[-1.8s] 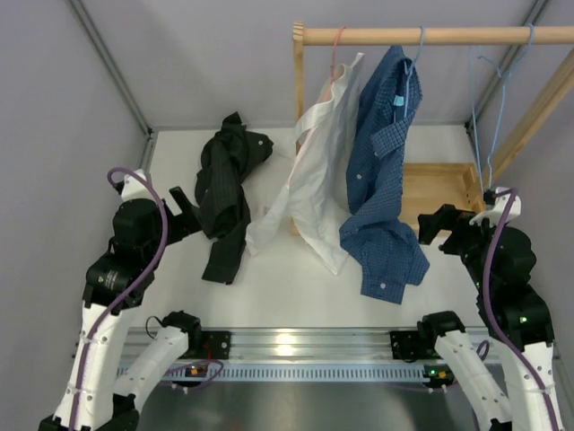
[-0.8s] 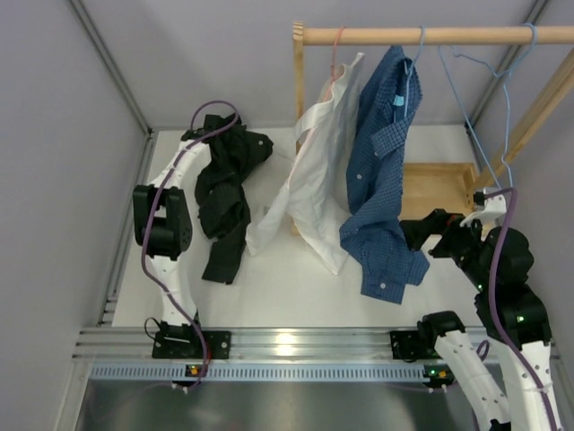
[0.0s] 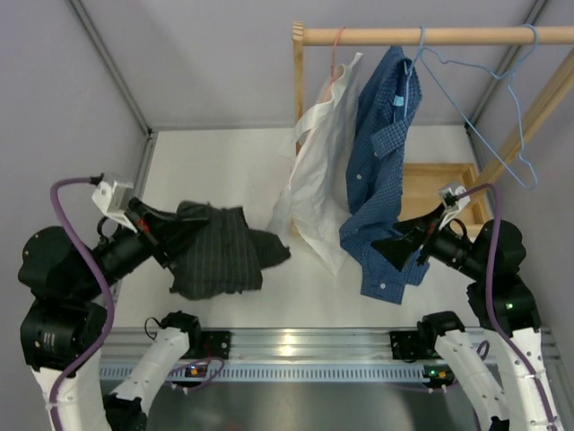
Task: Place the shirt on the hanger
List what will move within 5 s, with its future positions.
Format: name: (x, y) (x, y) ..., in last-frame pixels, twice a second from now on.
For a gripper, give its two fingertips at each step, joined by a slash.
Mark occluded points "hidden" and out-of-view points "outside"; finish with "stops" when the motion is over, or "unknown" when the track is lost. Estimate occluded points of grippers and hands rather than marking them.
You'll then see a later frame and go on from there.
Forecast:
dark pinstriped shirt: (222, 251) (251, 318) (259, 317) (262, 320) (282, 282) (283, 311) (283, 328) (287, 326) (295, 323) (301, 327) (303, 329)
robot's left gripper: (209, 215)/(209, 215) (249, 269)/(257, 283) (212, 259)/(243, 253) (241, 304)/(260, 304) (277, 232)/(277, 232) (276, 308)/(276, 308) (278, 314)/(278, 314) (281, 302)/(280, 308) (264, 226)/(287, 246) (317, 244)/(323, 251) (333, 259)/(333, 259)
robot's right gripper: (373, 241)/(391, 226) (357, 248)/(370, 232) (336, 260)/(350, 244) (341, 258)/(357, 240) (352, 262)/(368, 240) (344, 267)/(353, 243) (311, 301)/(309, 283) (297, 286)/(297, 286) (326, 233)/(326, 233) (323, 267)/(323, 267) (331, 279)/(345, 255)

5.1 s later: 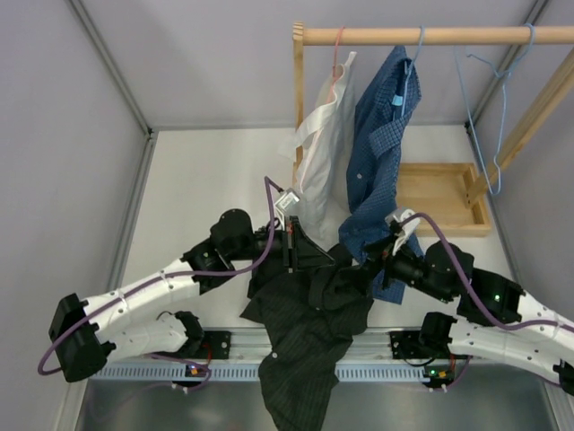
dark pinstriped shirt: (305, 330) (311, 327) (312, 325) (313, 325) (313, 325) (320, 320) (331, 325) (332, 326) (330, 326) (330, 319) (289, 242)
light blue wire hanger: (488, 108) (499, 108) (493, 108) (495, 108) (500, 108) (490, 108) (493, 108) (495, 107) (494, 108) (498, 107) (493, 107)
robot's left gripper: (334, 261)/(334, 261) (304, 247)/(312, 249) (285, 261)/(298, 262) (286, 265)/(299, 266) (287, 265)/(299, 267) (282, 297)/(294, 298) (311, 319)/(320, 323) (276, 267)/(301, 277) (292, 233)/(314, 243) (303, 229)/(303, 229) (223, 162)/(223, 162)
robot's right gripper: (340, 270)/(361, 249) (332, 277)/(357, 267) (352, 279)/(380, 275) (372, 270)/(398, 272) (372, 286)/(384, 286) (354, 241)/(354, 241) (331, 233)/(331, 233) (335, 236)/(335, 236) (330, 239)/(330, 239) (331, 223)/(331, 223) (303, 143)/(303, 143)

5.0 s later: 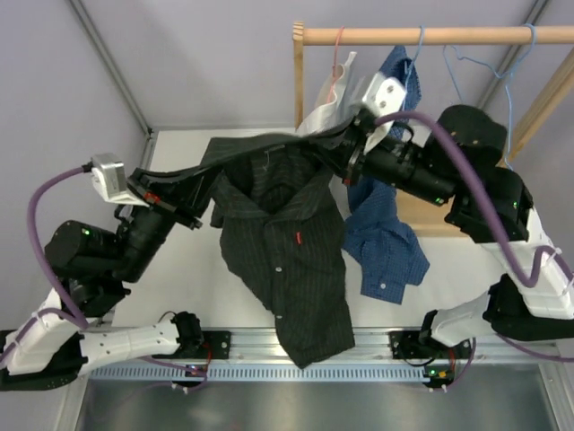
dark pinstriped shirt: (285, 235) (285, 289) (285, 291) (286, 291) (288, 289) (287, 289) (282, 289) stops
light blue wire hanger: (492, 107) (497, 106) (493, 107) (495, 107) (493, 107) (493, 107) (496, 107) (497, 107) (498, 108) (486, 106) (505, 101)
robot's left gripper: (223, 162)/(223, 162) (265, 242)/(265, 242) (279, 246)/(279, 246) (267, 241)/(287, 249) (273, 246)/(287, 255) (279, 244)/(279, 244) (254, 236)/(254, 236) (244, 244)/(244, 244) (242, 246)/(242, 246) (234, 243)/(234, 243) (229, 241)/(229, 241)
robot's right gripper: (303, 144)/(303, 144) (327, 263)/(330, 258) (294, 257)/(302, 234) (293, 237)/(293, 237) (299, 227)/(299, 227) (299, 232)/(316, 214) (438, 124)/(489, 124) (479, 139)/(525, 142) (478, 145)/(482, 145) (476, 148)/(476, 148) (493, 128)/(493, 128)

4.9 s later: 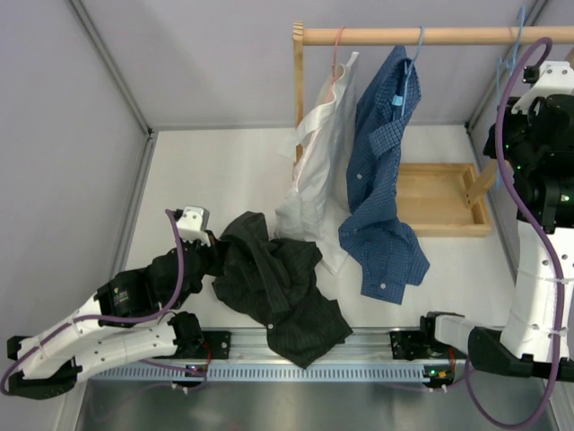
dark pinstriped shirt: (278, 289) (278, 289) (278, 289) (278, 287) (273, 277) (273, 276) (273, 276) (273, 273) (268, 270) (261, 258) (256, 247)
light blue wire hanger: (507, 101) (495, 101) (504, 169) (367, 215) (352, 210) (338, 215) (306, 230) (278, 218) (258, 214) (258, 207) (268, 203)
robot's left gripper: (229, 241)/(229, 241) (226, 240)/(226, 240) (230, 239)/(230, 239) (246, 229)/(246, 229) (259, 201)/(259, 201) (261, 200)/(261, 200) (267, 205)/(267, 205) (263, 213)/(263, 213) (251, 213)/(251, 213) (261, 218)/(262, 219) (241, 179)/(264, 207)
robot's right gripper: (492, 129)/(492, 129) (495, 126)/(495, 126) (485, 212)/(485, 212) (395, 244)/(395, 244) (378, 234)/(378, 234) (360, 240)/(360, 240) (322, 256)/(322, 256) (293, 241)/(293, 241) (272, 245)/(272, 245) (270, 238)/(270, 238) (280, 233)/(280, 233)

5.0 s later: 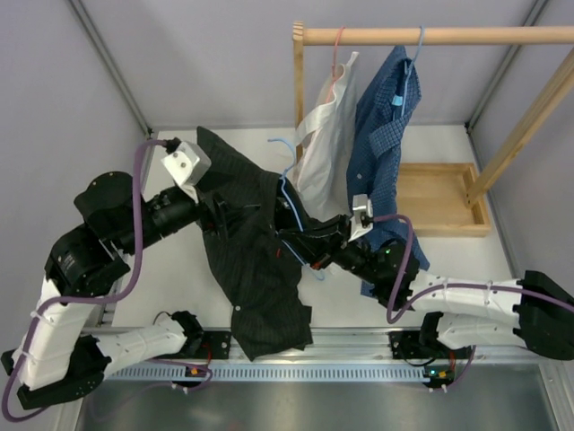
dark pinstriped shirt: (256, 246) (260, 248) (261, 252) (260, 260) (260, 271) (261, 278) (258, 278) (254, 271) (251, 261) stops
light blue wire hanger: (269, 203) (279, 207) (281, 212) (278, 222) (275, 230) (271, 237) (270, 236) (265, 221) (260, 200) (256, 202) (249, 201)
robot's left gripper: (238, 174)/(262, 203) (270, 175)/(284, 211) (278, 194)/(283, 230) (261, 193)/(267, 228) (276, 199)/(278, 214) (277, 219)/(277, 231) (277, 229)/(277, 230) (262, 220)/(262, 221) (244, 185)/(245, 186) (243, 190)/(244, 191) (238, 188)/(239, 189)
robot's right gripper: (281, 233)/(281, 233) (292, 239)/(292, 239) (295, 252)/(295, 252) (301, 258)/(301, 258) (300, 265)/(300, 265) (297, 269)/(297, 269) (298, 271)/(298, 259) (349, 243)/(364, 223) (300, 250)/(320, 237) (311, 236)/(322, 224) (305, 240)/(313, 236)

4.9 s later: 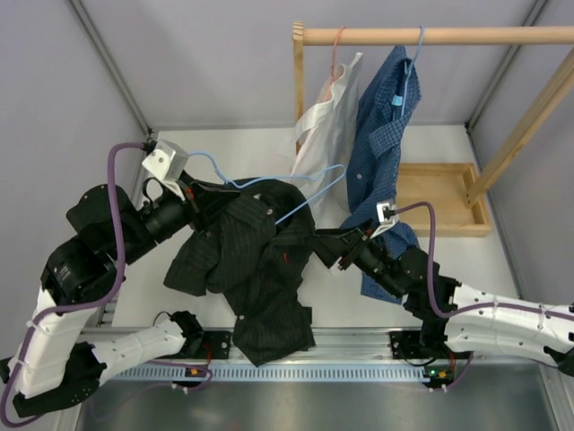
dark pinstriped shirt: (250, 262) (250, 268) (256, 272) (266, 273) (265, 277) (268, 281) (270, 284) (275, 282) (288, 283) (291, 291) (291, 294)
light blue wire hanger: (249, 199) (248, 206) (249, 218) (252, 226) (252, 230) (256, 237) (264, 243) (266, 247) (280, 250) (288, 263) (287, 268)
robot's left gripper: (239, 189)/(240, 189) (243, 195)/(244, 196) (235, 217)/(235, 218) (239, 222)/(239, 223) (239, 224)/(240, 225) (247, 232)/(247, 232) (262, 239)/(262, 239) (259, 240)/(260, 241) (276, 232)/(276, 232) (288, 259)/(288, 260) (286, 258)/(286, 259)
robot's right gripper: (307, 237)/(316, 231) (301, 231)/(308, 229) (331, 207)/(331, 207) (340, 203)/(340, 203) (337, 195)/(337, 195) (325, 206)/(325, 206) (296, 249)/(296, 249) (296, 282)/(302, 267) (361, 236)/(373, 212) (279, 252)/(286, 226) (268, 236)/(268, 234)

